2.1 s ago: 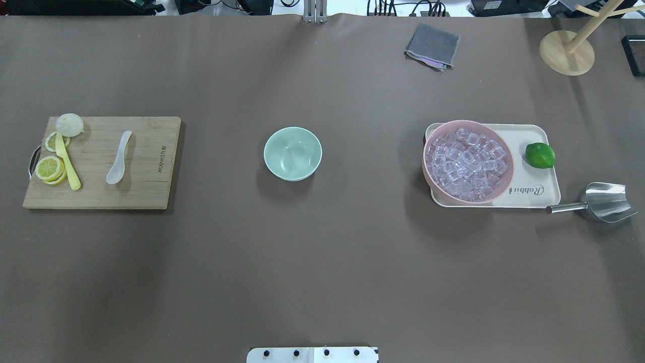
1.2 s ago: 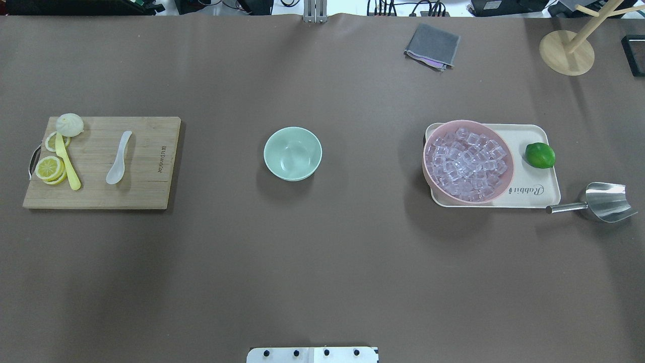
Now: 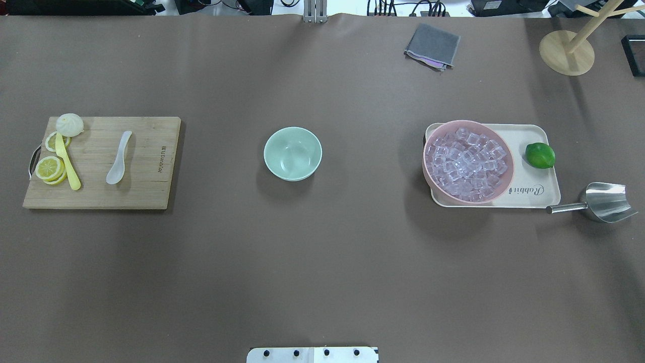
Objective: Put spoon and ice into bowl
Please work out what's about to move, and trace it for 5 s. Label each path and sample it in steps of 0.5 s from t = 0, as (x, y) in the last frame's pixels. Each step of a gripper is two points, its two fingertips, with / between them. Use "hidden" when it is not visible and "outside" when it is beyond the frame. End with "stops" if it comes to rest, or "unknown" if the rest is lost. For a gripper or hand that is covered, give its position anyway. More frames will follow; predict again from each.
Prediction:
white ceramic spoon: (119, 159) (119, 159) (119, 159) (119, 159) (119, 159) (119, 159) (119, 159) (119, 159) (134, 156) (180, 146) (229, 142)
robot's left gripper: outside outside (8, 108)/(43, 111) (69, 120)/(100, 123) (110, 135)/(129, 137) (115, 141)/(130, 142) (116, 143)/(130, 144) (119, 145)/(130, 146) (126, 143)/(132, 143) (159, 124)/(165, 121) (226, 128)/(231, 124)
robot's right gripper: outside (582, 124)/(622, 123) (492, 123)/(536, 122) (450, 135)/(495, 134) (445, 141)/(489, 139) (445, 143)/(489, 140) (446, 145)/(490, 142) (447, 146)/(491, 143) (447, 146)/(490, 143) (444, 145)/(487, 145) (437, 146)/(480, 150)

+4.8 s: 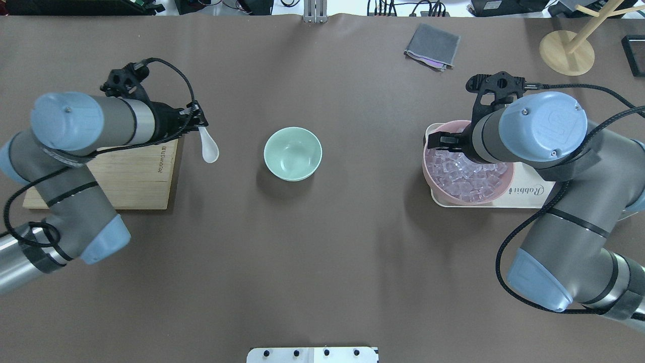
white ceramic spoon: (207, 140) (260, 144) (277, 151) (281, 151) stops
robot's left gripper: (199, 124)/(204, 121) (249, 130)/(254, 126) (264, 140)/(269, 136) (255, 153)/(280, 139) (176, 142)/(216, 139) (90, 117)/(131, 124) (79, 114)/(120, 123) (79, 114)/(120, 122) (79, 114)/(119, 123) (77, 114)/(118, 122) (37, 100)/(77, 112)
robot's right gripper: (439, 145)/(482, 149) (436, 146)/(479, 151) (436, 147)/(479, 151) (435, 150)/(478, 154) (440, 149)/(481, 155) (453, 147)/(488, 155) (455, 154)/(480, 161) (455, 160)/(474, 165) (449, 159)/(462, 163) (421, 143)/(433, 146) (364, 135)/(377, 138)

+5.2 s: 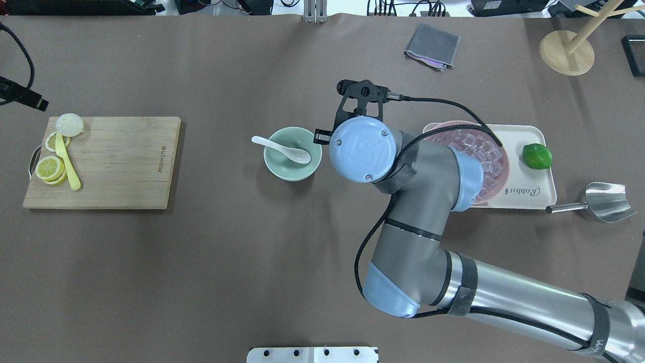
robot's left gripper: (8, 92)/(46, 106) outside/(12, 105) outside/(10, 106) outside/(4, 106) outside outside outside outside outside outside outside
robot's right gripper: (343, 139)/(355, 141) (300, 156)/(311, 158) (289, 170)/(302, 172) (276, 163)/(312, 168) (306, 128)/(345, 136) (405, 105)/(448, 105) (562, 104)/(606, 91) outside outside outside outside

